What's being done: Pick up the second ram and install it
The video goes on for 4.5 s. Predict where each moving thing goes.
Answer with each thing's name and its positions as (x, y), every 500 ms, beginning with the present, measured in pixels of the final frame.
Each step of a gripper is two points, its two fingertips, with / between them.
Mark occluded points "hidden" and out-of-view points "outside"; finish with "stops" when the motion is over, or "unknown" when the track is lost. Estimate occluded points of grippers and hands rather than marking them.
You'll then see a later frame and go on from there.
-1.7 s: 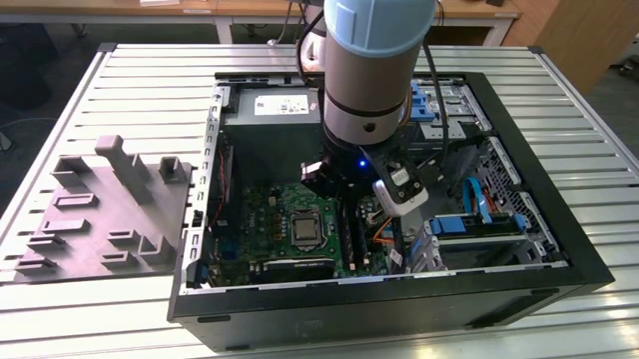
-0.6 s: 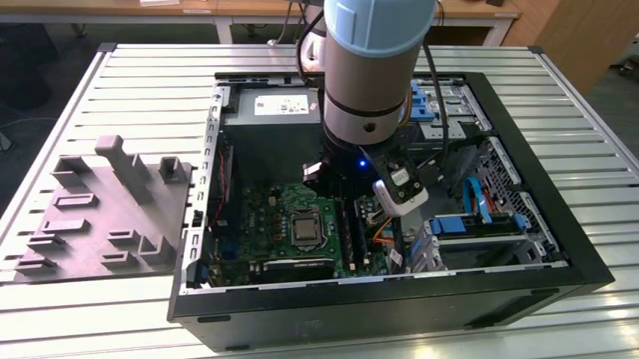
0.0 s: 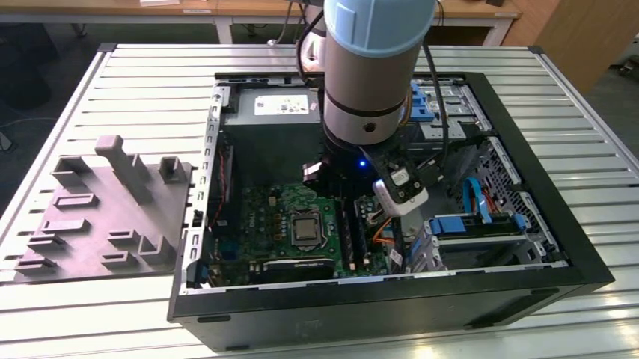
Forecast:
gripper: (350, 211)/(350, 211) (350, 211)/(350, 211) (350, 209)/(350, 209) (349, 205)/(349, 205) (348, 200)/(348, 200) (347, 197)/(347, 197) stops

